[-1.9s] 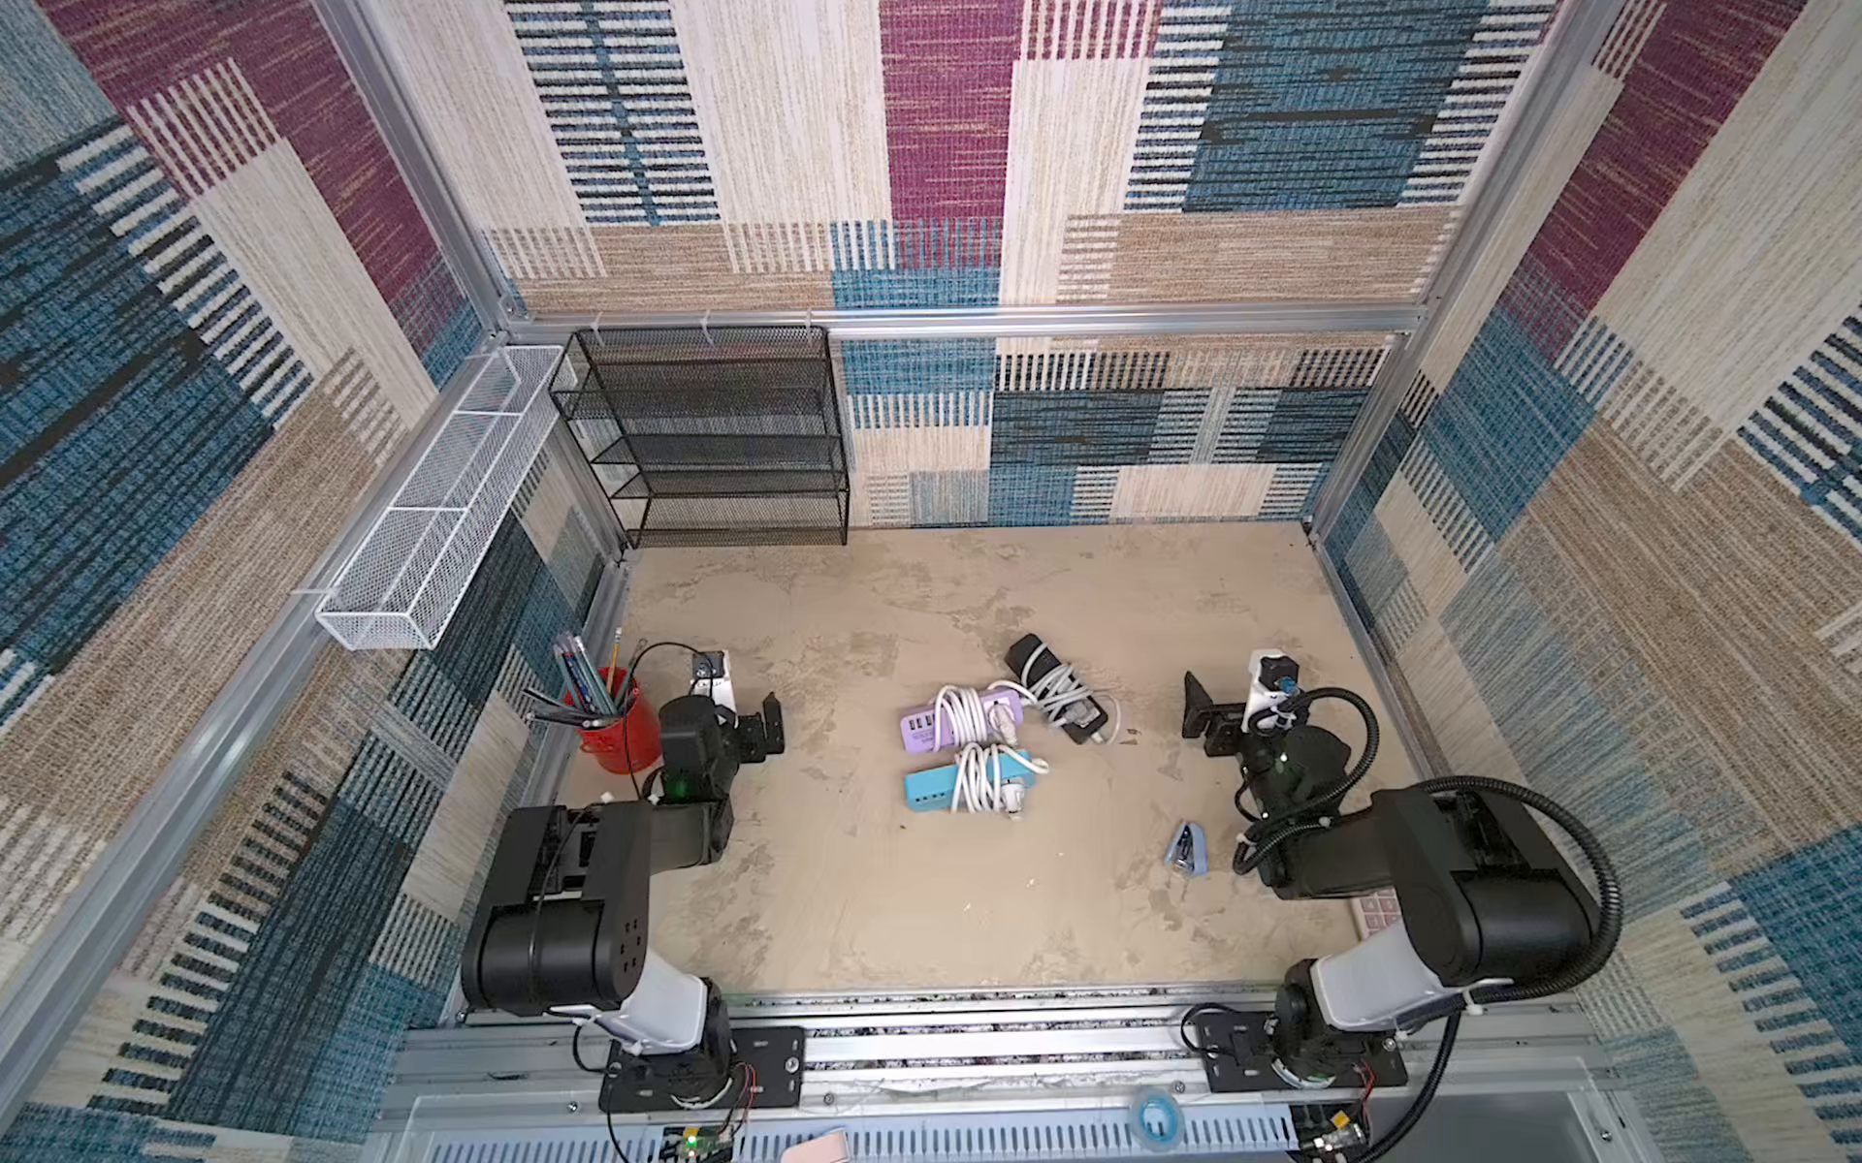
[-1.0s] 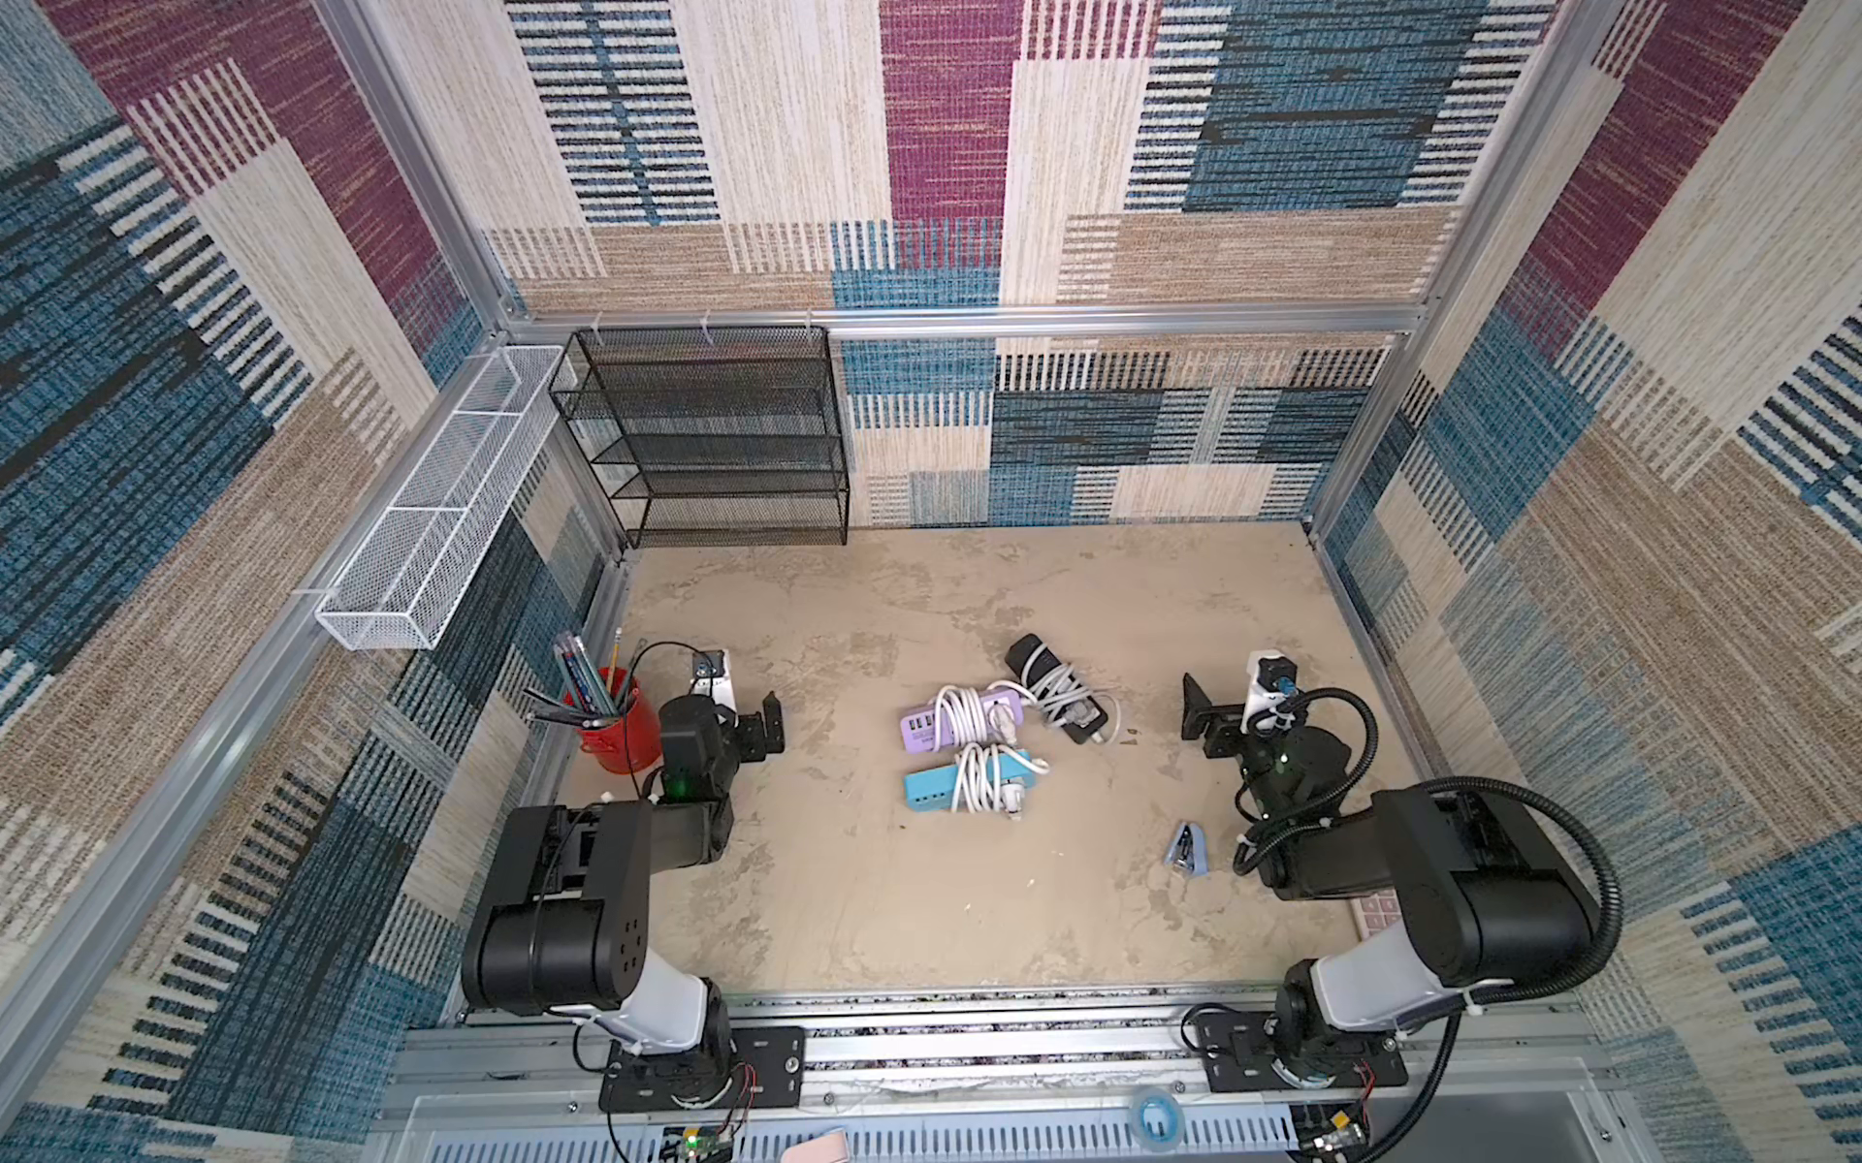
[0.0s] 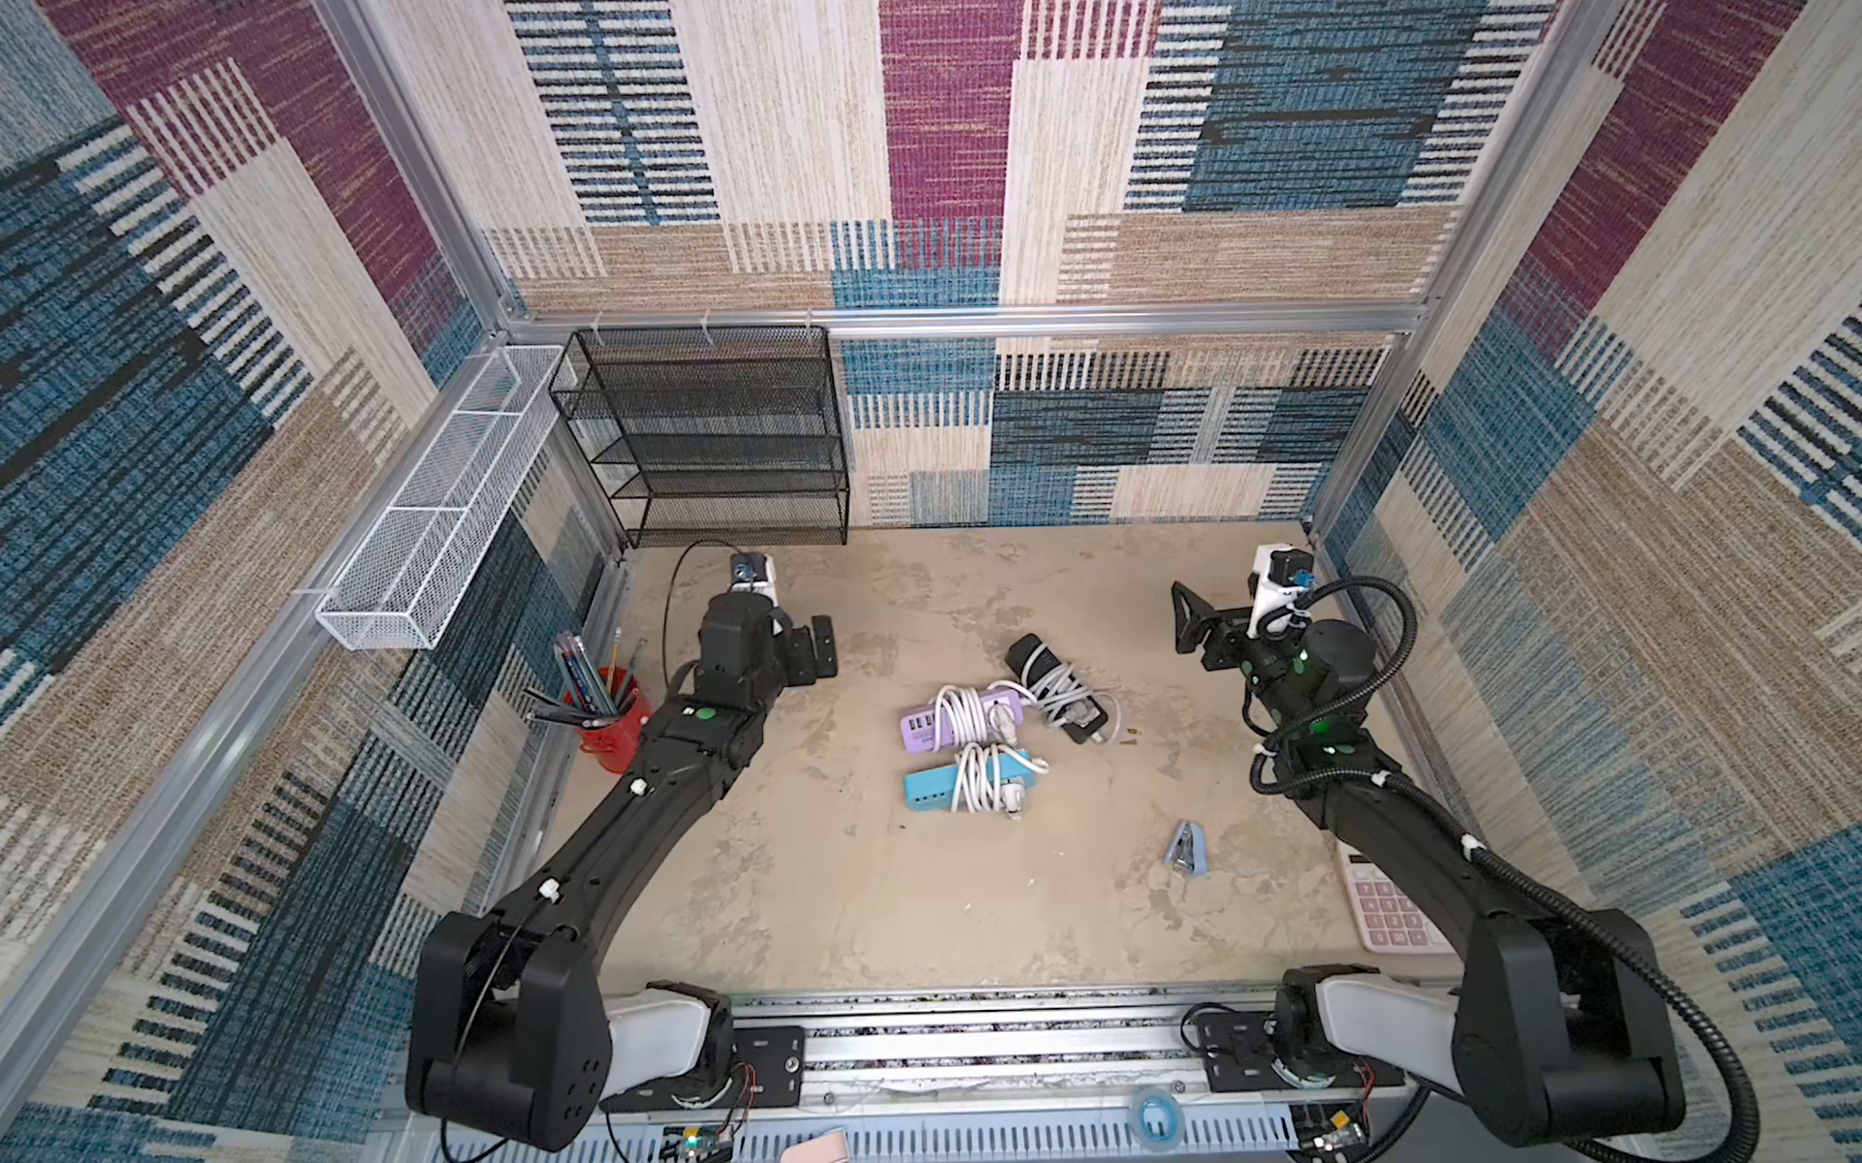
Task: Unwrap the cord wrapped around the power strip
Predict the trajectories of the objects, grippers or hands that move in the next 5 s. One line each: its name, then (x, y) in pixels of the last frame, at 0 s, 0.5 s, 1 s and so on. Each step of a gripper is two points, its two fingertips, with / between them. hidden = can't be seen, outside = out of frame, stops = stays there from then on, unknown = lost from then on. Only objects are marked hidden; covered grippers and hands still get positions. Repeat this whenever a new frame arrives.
blue power strip: (969, 779) (969, 779) (969, 779) (969, 779) (969, 779) (969, 779) (970, 776) (974, 773) (978, 773) (982, 773) (990, 748)
white power cord: (986, 779) (986, 779) (986, 779) (986, 779) (986, 779) (986, 779) (988, 778) (991, 774) (995, 770) (997, 773) (1007, 745)
robot's left gripper: (744, 626)/(822, 620) (809, 692)/(886, 705) (826, 739)/(901, 758) (858, 784)/(923, 814) (897, 783)/(949, 824) (905, 761)/(946, 798) (912, 757)/(953, 796) (918, 763)/(955, 799) (941, 785)/(968, 817) (949, 795)/(964, 814) (949, 783)/(965, 802)
robot's right gripper: (1174, 586)/(1247, 579) (1097, 625)/(1154, 604) (1033, 705)/(1081, 676) (1031, 724)/(1074, 697) (1027, 722)/(1066, 693) (1033, 719)/(1068, 691) (1037, 716)/(1070, 688) (1036, 723)/(1069, 698) (1037, 725)/(1069, 700) (1038, 724)/(1070, 698) (1043, 712)/(1077, 685)

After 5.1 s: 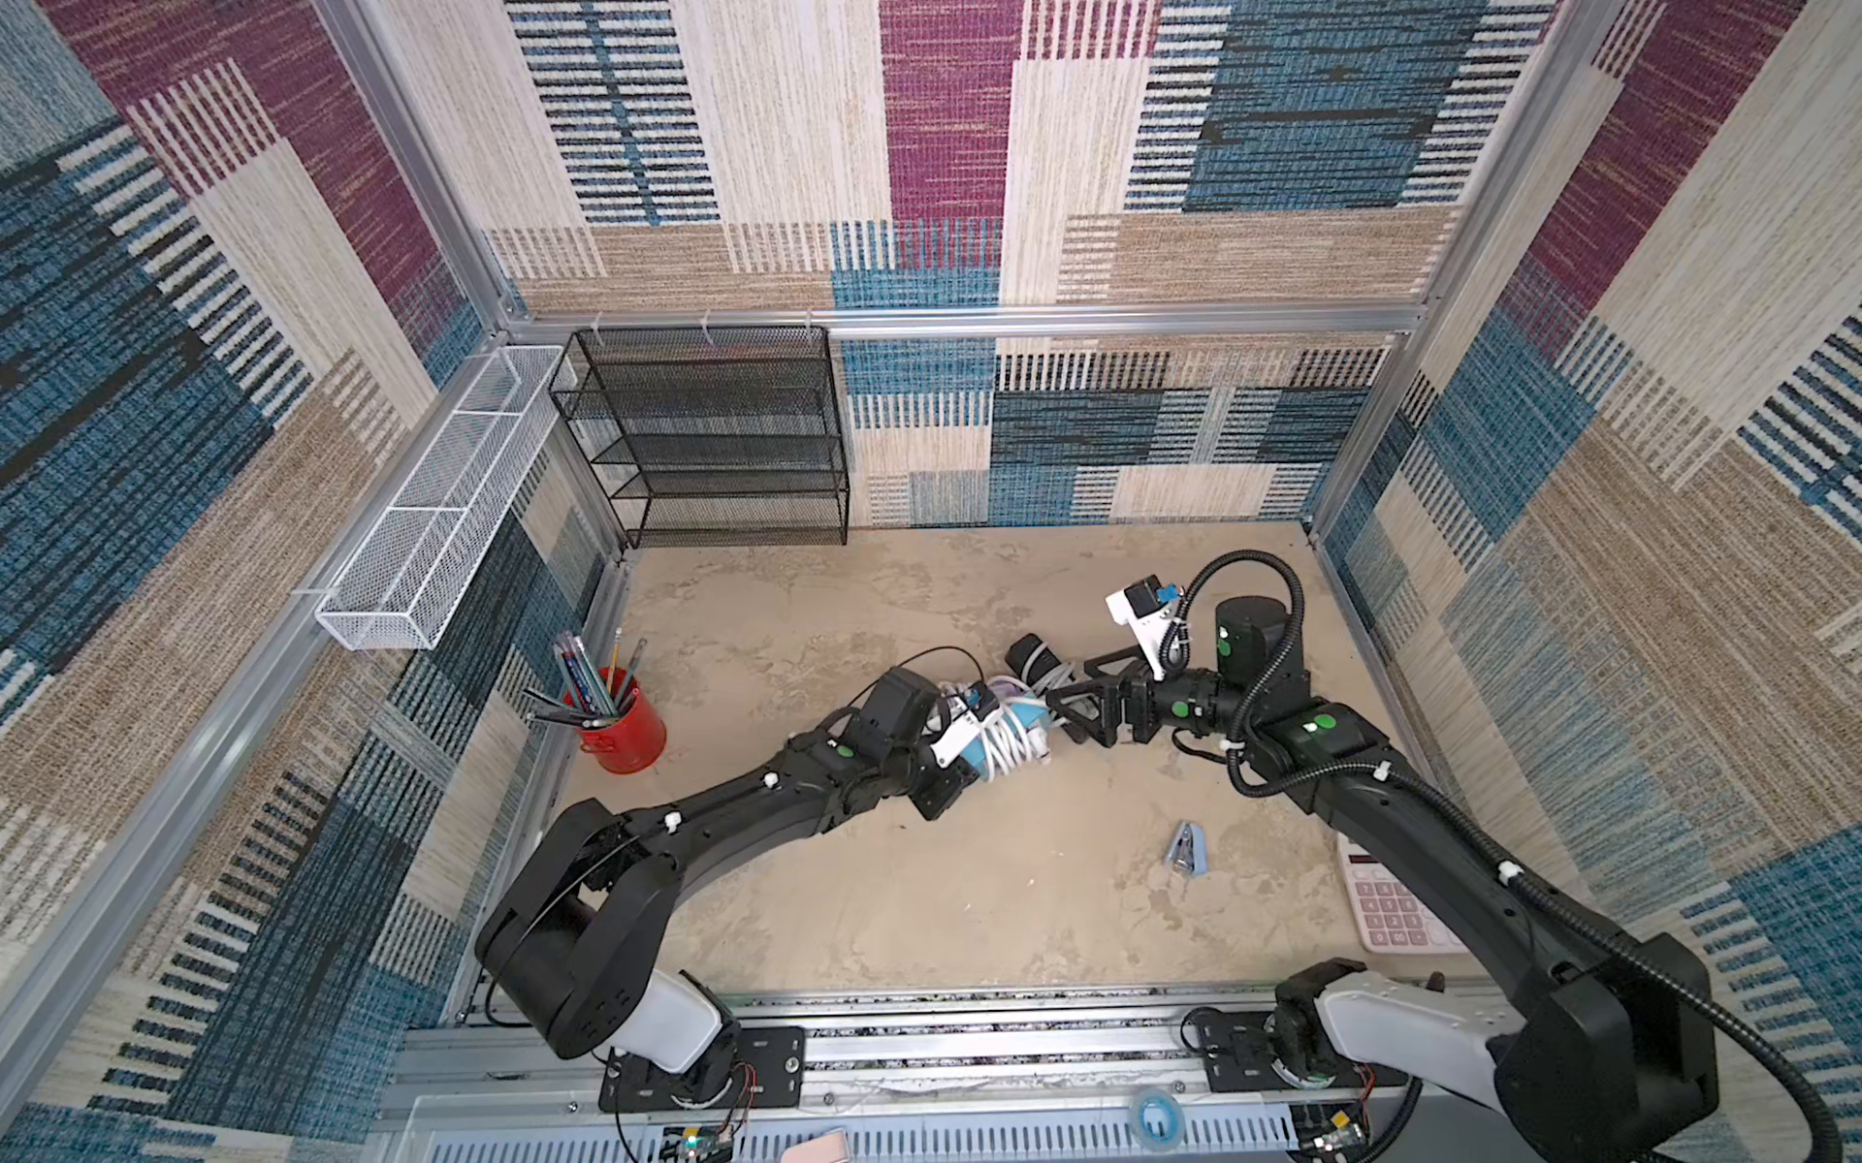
blue power strip: (992, 741) (982, 693) (972, 645) (960, 610) (955, 605) (957, 604) (957, 600) (958, 593) (963, 593) (980, 591) (989, 591)
white power cord: (1010, 739) (998, 688) (987, 638) (974, 601) (970, 593) (972, 592) (972, 588) (972, 581) (978, 581) (995, 579) (1004, 579)
robot's left gripper: (961, 756)/(976, 775) (968, 634)/(982, 657) (941, 637)/(954, 658) (917, 626)/(932, 645) (917, 623)/(933, 641) (919, 624)/(935, 641) (921, 622)/(937, 640) (923, 617)/(939, 635) (925, 616)/(941, 633) (931, 614)/(946, 631) (943, 610)/(957, 627)
robot's right gripper: (1048, 697)/(1084, 668) (1096, 614)/(1158, 574) (1079, 655)/(1142, 592) (1036, 649)/(1091, 594) (1013, 633)/(1053, 594) (1002, 625)/(1038, 590) (1001, 617)/(1032, 588) (1010, 602)/(1014, 598) (1006, 606)/(1015, 597) (1027, 601)/(1037, 592) (1042, 606)/(1051, 597)

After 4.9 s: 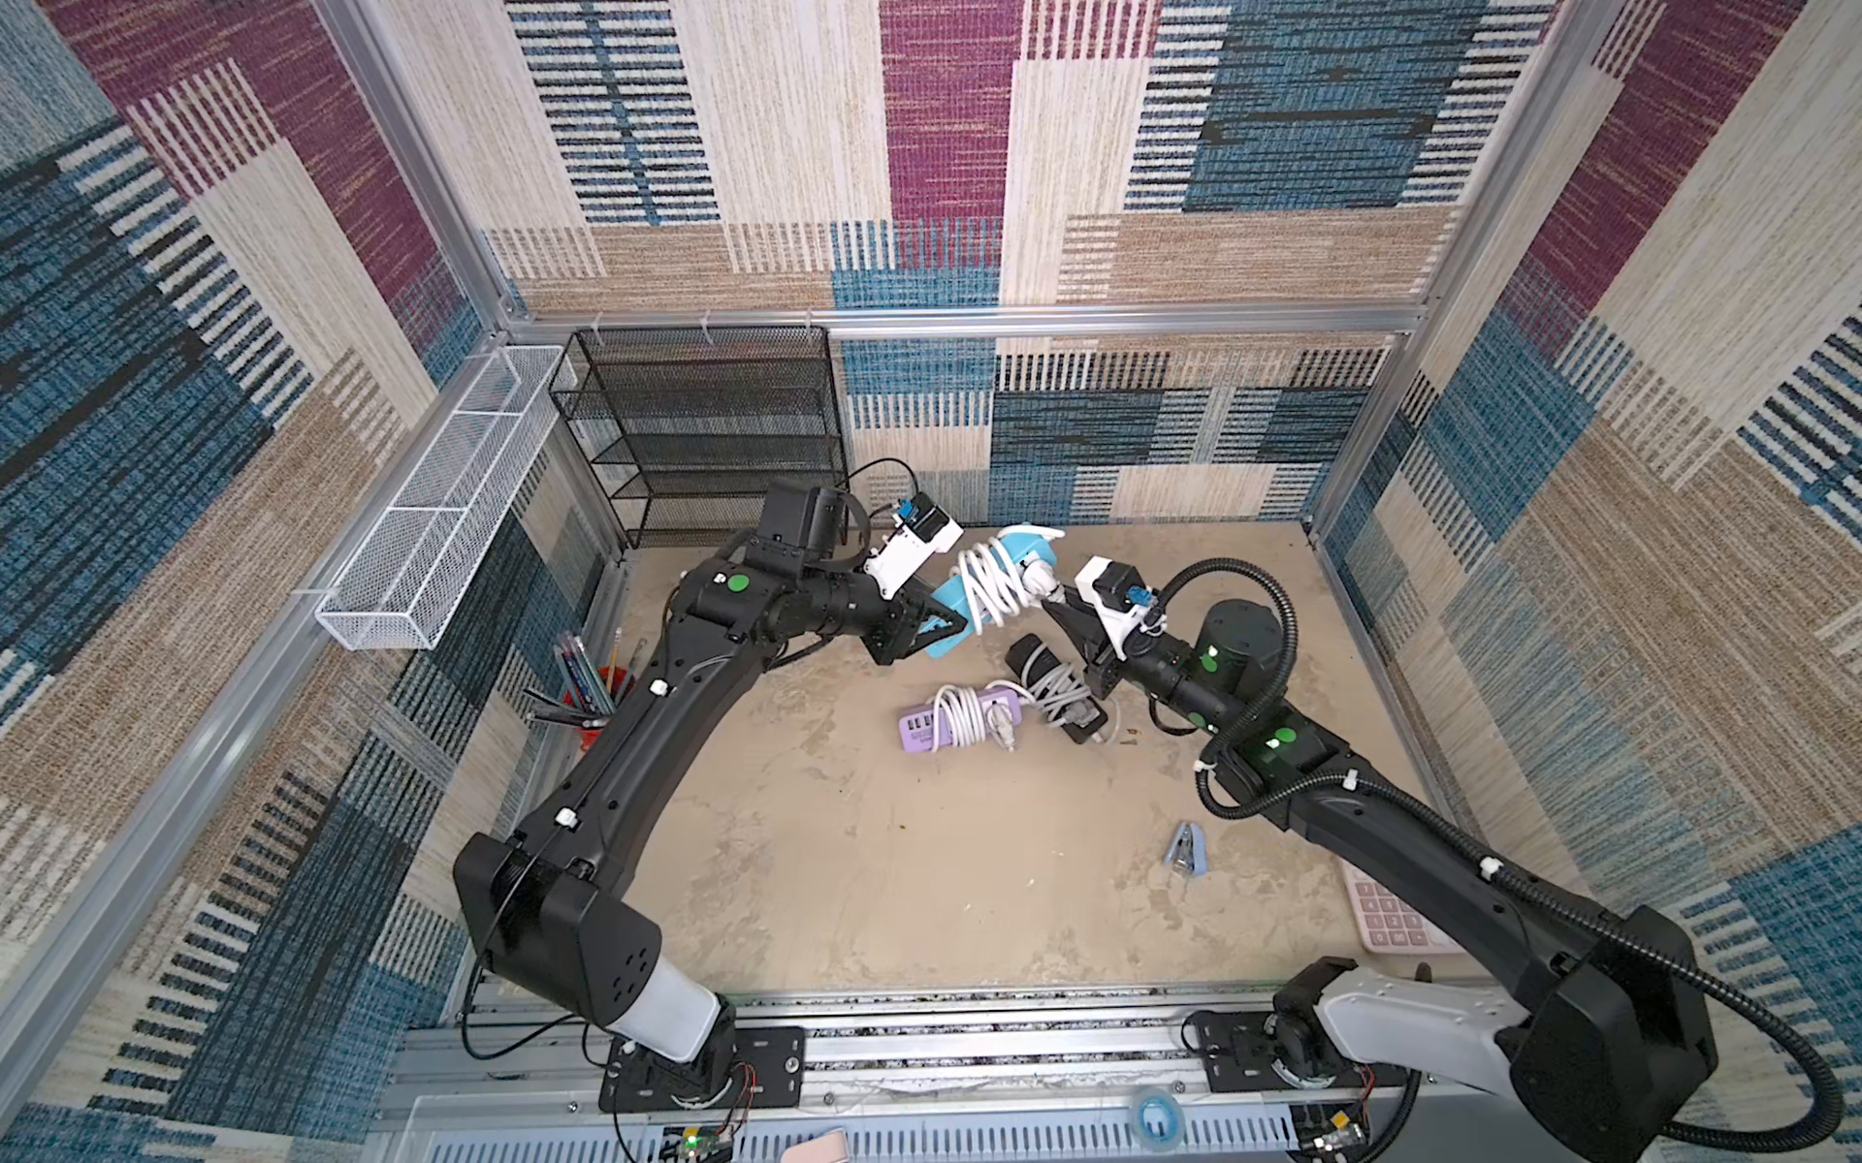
blue power strip: (989, 590) (989, 595) (996, 591) (988, 593) (984, 589) (1003, 611) (1024, 622) (1034, 632) (1031, 641) (1023, 659) (1005, 649)
white power cord: (1004, 579) (1004, 583) (1011, 579) (1005, 584) (998, 582) (1015, 605) (1035, 616) (1043, 628) (1040, 638) (1039, 642) (1032, 624)
robot's left gripper: (945, 606)/(959, 624) (949, 616)/(964, 630) (956, 609)/(971, 624) (946, 611)/(961, 625) (941, 599)/(956, 615) (963, 622)/(976, 640) (984, 624)/(995, 644) (986, 635)/(996, 656) (985, 649)/(994, 671) (981, 667)/(990, 688) (962, 656)/(973, 677)
robot's right gripper: (1048, 598)/(1057, 589) (1035, 612)/(1045, 604) (1075, 590)/(1085, 583) (1058, 629)/(1068, 620) (1057, 655)/(1121, 598) (1063, 646)/(1100, 595) (1044, 650)/(1059, 595) (1009, 652)/(1013, 600) (1006, 618)/(1006, 611) (1027, 579)/(1028, 571) (1071, 546)/(1074, 538)

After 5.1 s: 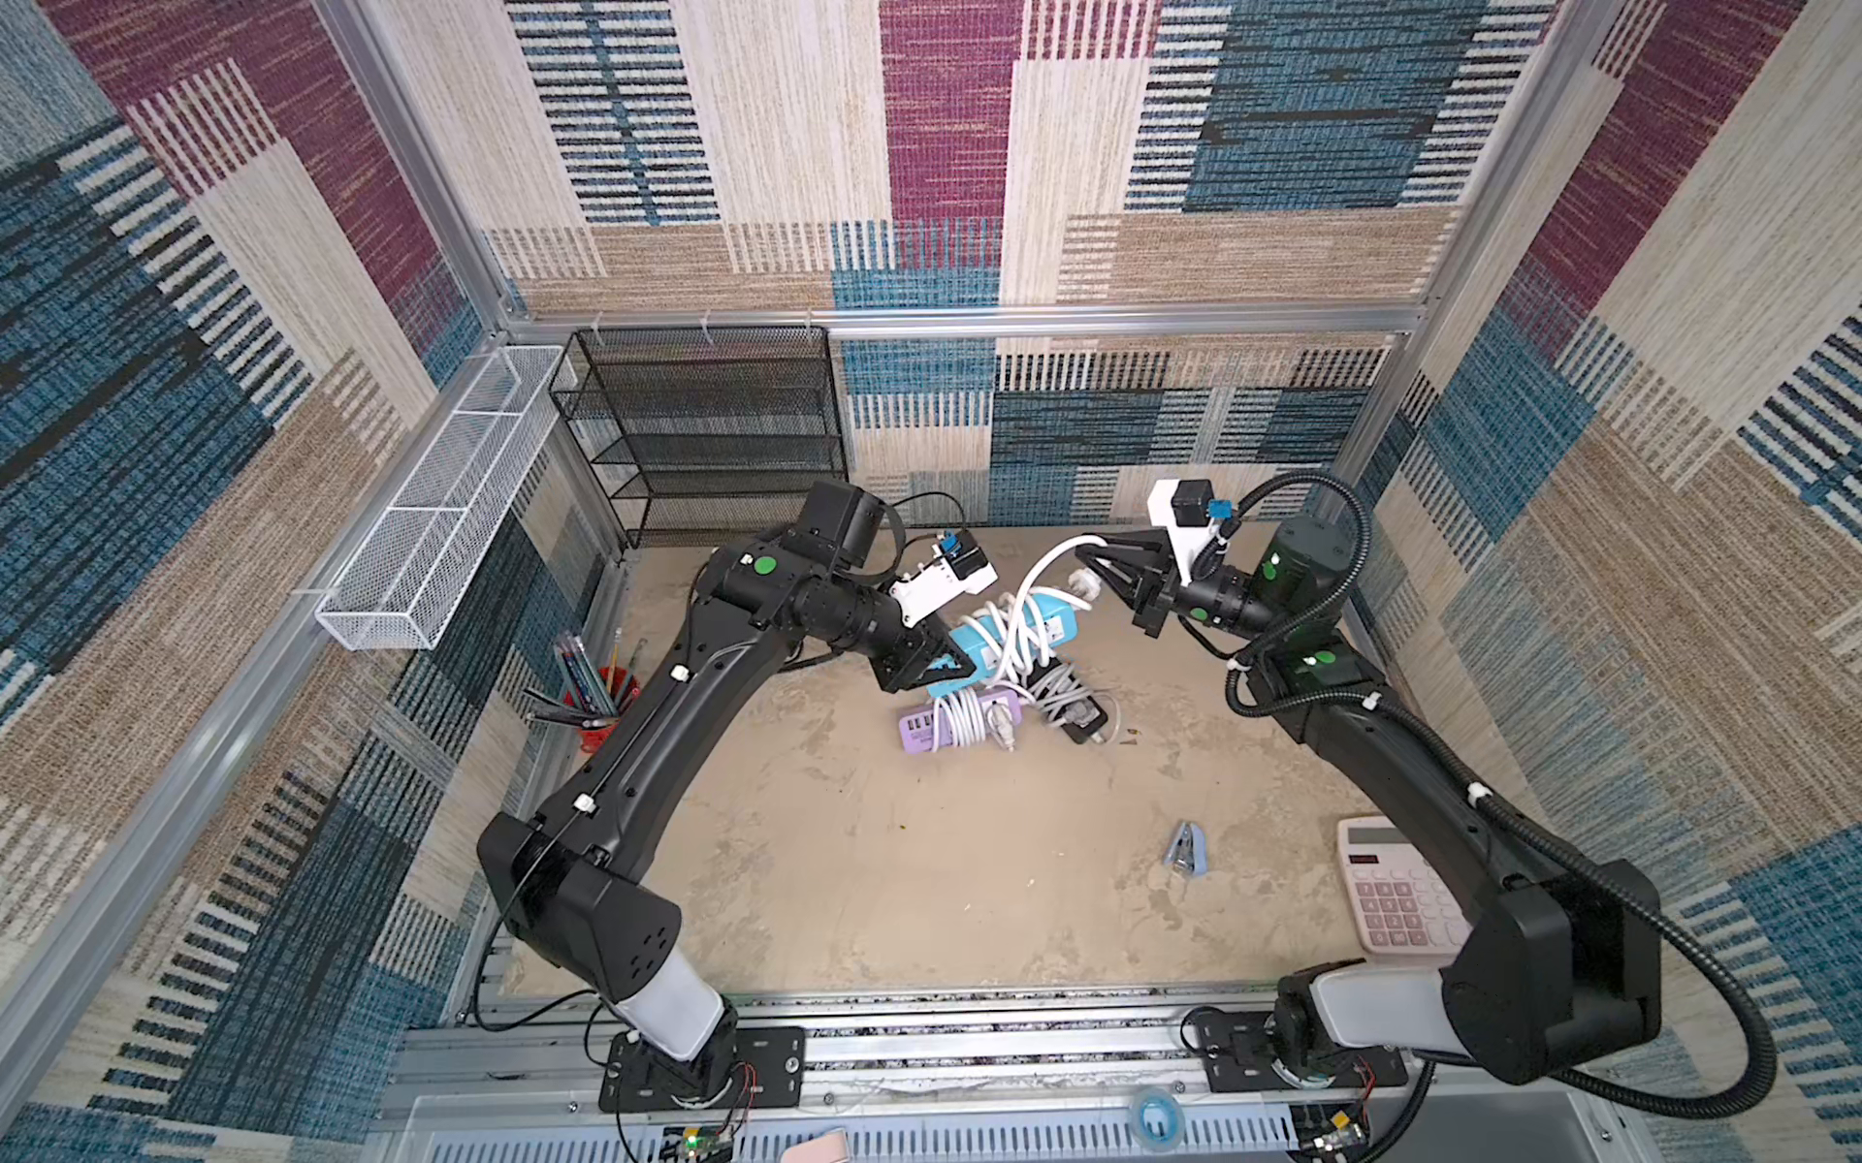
blue power strip: (1001, 645) (998, 608) (996, 571) (1018, 641) (1005, 665) (961, 566) (940, 515) (954, 510) (962, 515) (985, 529) (993, 541)
white power cord: (1030, 619) (1026, 598) (1022, 577) (1040, 615) (1047, 597) (1033, 541) (1027, 544) (1029, 558) (1031, 565) (1049, 568) (1054, 570)
robot's left gripper: (957, 647)/(969, 668) (937, 598)/(951, 618) (945, 566)/(960, 588) (976, 649)/(986, 673) (969, 682)/(981, 703) (922, 573)/(941, 592) (903, 538)/(925, 555) (919, 540)/(941, 558) (932, 535)/(953, 553) (952, 547)/(971, 565) (961, 555)/(979, 574)
robot's right gripper: (1079, 549)/(1084, 542) (1114, 599)/(1119, 591) (1082, 644)/(1086, 639) (1059, 566)/(1064, 562) (1094, 414)/(1100, 409) (1193, 498)/(1202, 496) (1220, 638)/(1228, 639) (1200, 699)/(1208, 702) (1176, 677)/(1240, 696) (1121, 610)/(1170, 576) (1052, 611)/(1089, 549)

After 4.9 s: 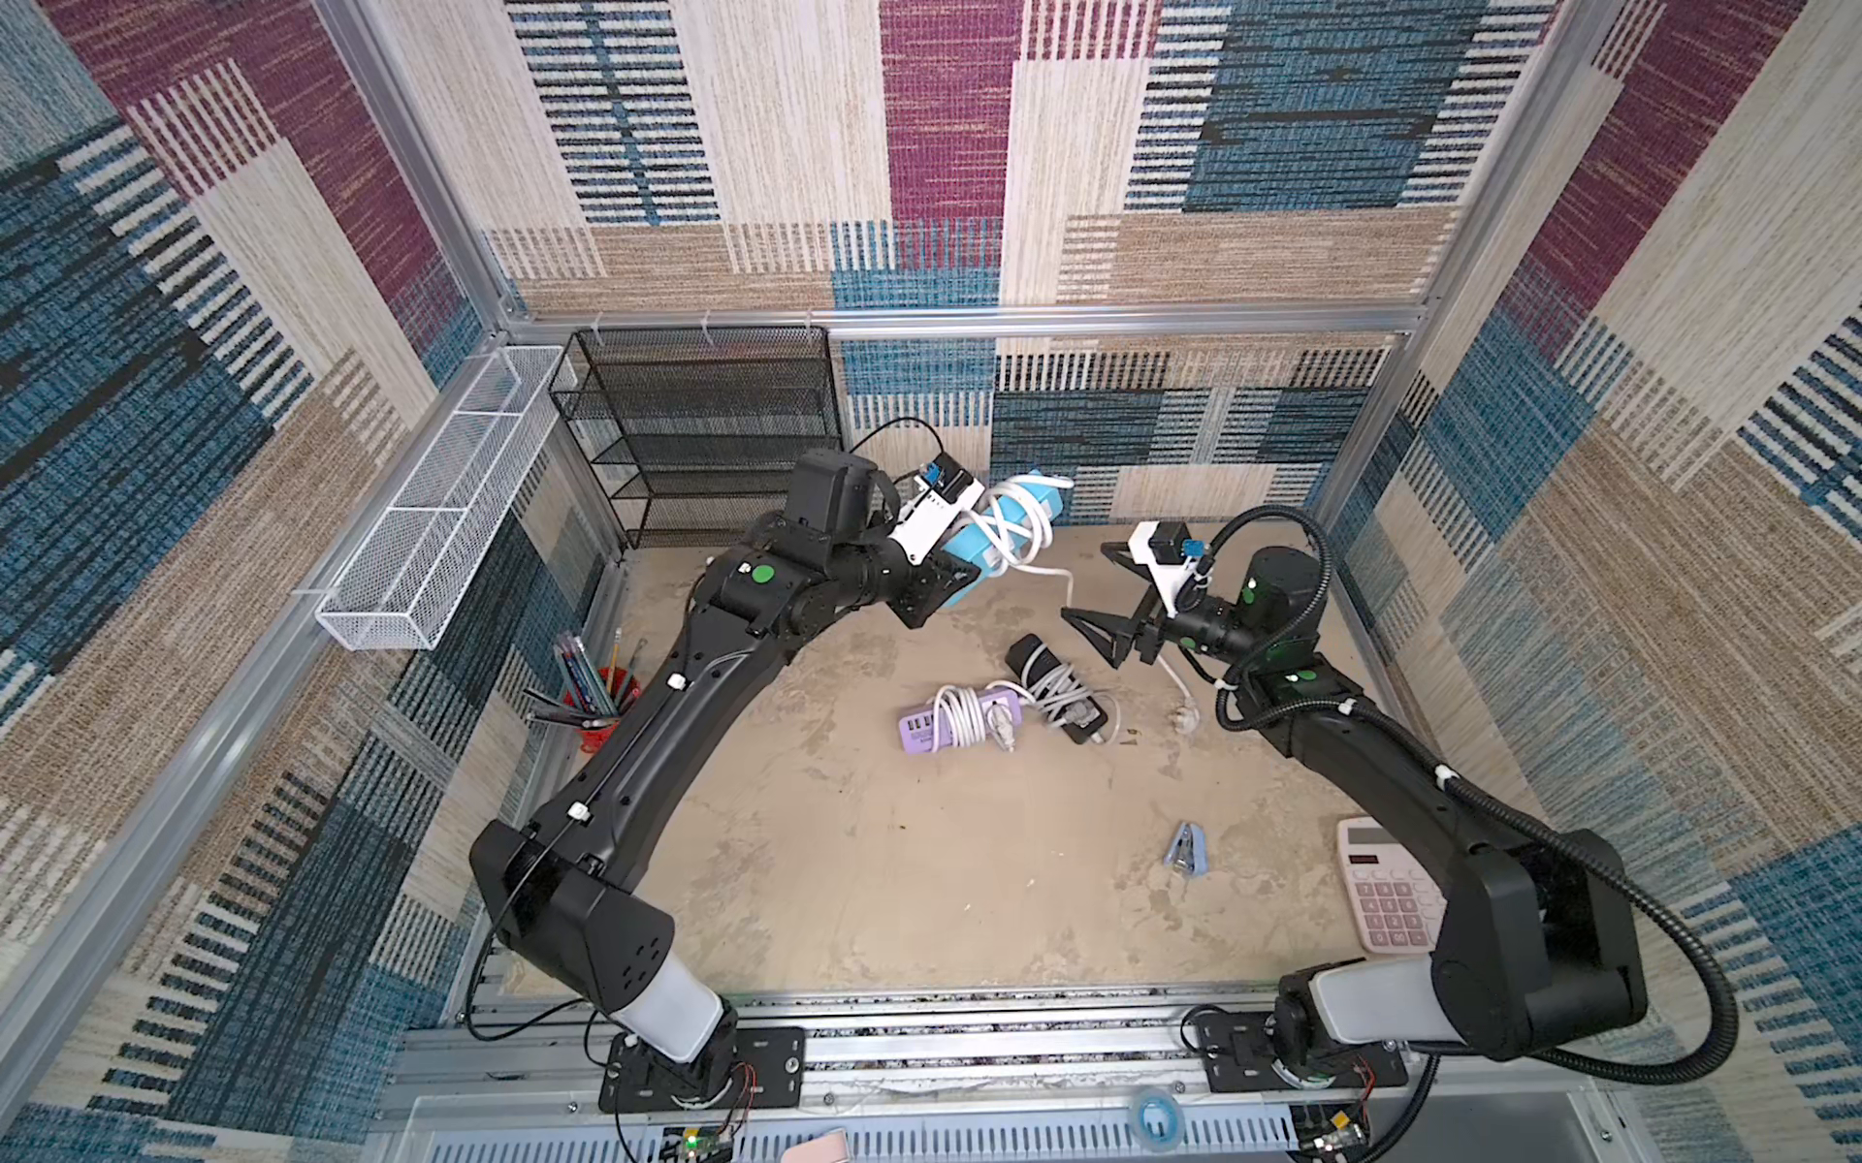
blue power strip: (992, 541) (998, 541) (1001, 541) (1021, 573) (1001, 584) (1017, 586) (1033, 587) (1013, 629) (963, 552) (949, 523) (923, 509)
white power cord: (1053, 570) (1055, 572) (1053, 584) (1071, 590) (1074, 579) (1075, 593) (1076, 608) (1081, 567) (1094, 523) (1090, 507) (1071, 554)
robot's left gripper: (959, 554)/(978, 573) (963, 558)/(981, 577) (963, 557)/(980, 577) (982, 581)/(998, 601) (968, 593)/(984, 611) (927, 533)/(948, 550) (992, 604)/(1007, 624) (990, 666)/(1005, 683) (930, 577)/(950, 592) (922, 559)/(943, 573) (890, 535)/(912, 547)
robot's right gripper: (1062, 610)/(1100, 550) (1028, 587)/(1065, 527) (1033, 550)/(1035, 545) (1070, 514)/(1073, 509) (1129, 496)/(1134, 491) (1154, 578)/(1158, 576) (1119, 542)/(1123, 540) (1150, 422)/(1155, 420) (1232, 472)/(1237, 471) (1250, 436)/(1256, 435) (1227, 598)/(1232, 598)

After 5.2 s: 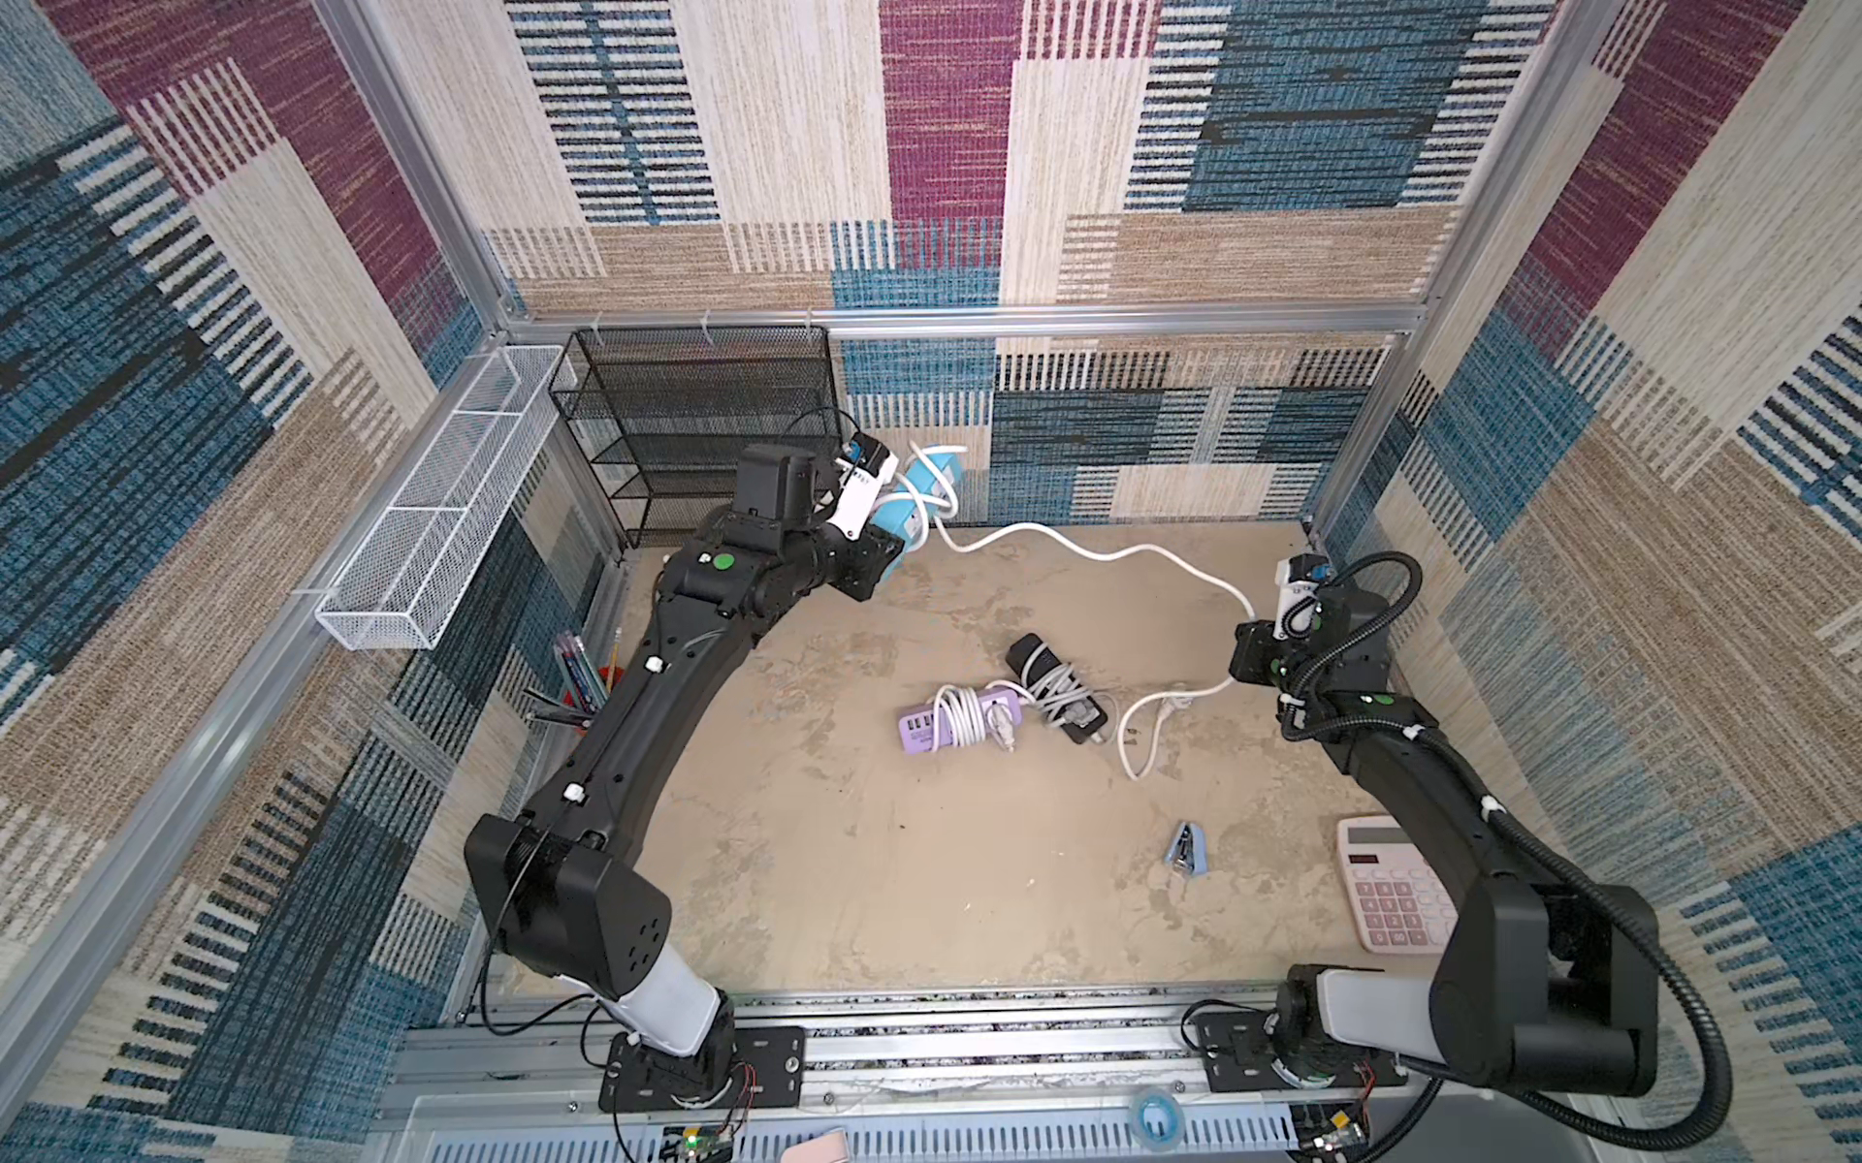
blue power strip: (911, 503) (899, 504) (899, 506) (932, 498) (949, 527) (963, 561) (968, 564) (964, 585) (954, 592) (950, 513) (987, 591)
white power cord: (1062, 576) (1049, 589) (1027, 625) (1035, 612) (1044, 632) (1053, 657) (1055, 656) (1065, 644) (1080, 620) (1073, 634) (1089, 631)
robot's left gripper: (878, 533)/(900, 545) (867, 534)/(890, 546) (869, 529)/(892, 540) (899, 514)/(922, 527) (915, 567)/(936, 581) (921, 578)/(942, 592) (925, 579)/(945, 594) (919, 610)/(939, 625) (907, 618)/(928, 632) (916, 510)/(939, 524) (951, 598)/(970, 613)
robot's right gripper: (1237, 630)/(1242, 631) (1264, 657)/(1270, 659) (1208, 641)/(1273, 658) (1097, 645)/(1154, 611) (994, 647)/(1048, 573) (956, 619)/(993, 567) (957, 591)/(959, 588) (1024, 539)/(1028, 535) (1081, 506)/(1086, 502) (1070, 636)/(1074, 632) (1022, 552)/(1026, 549)

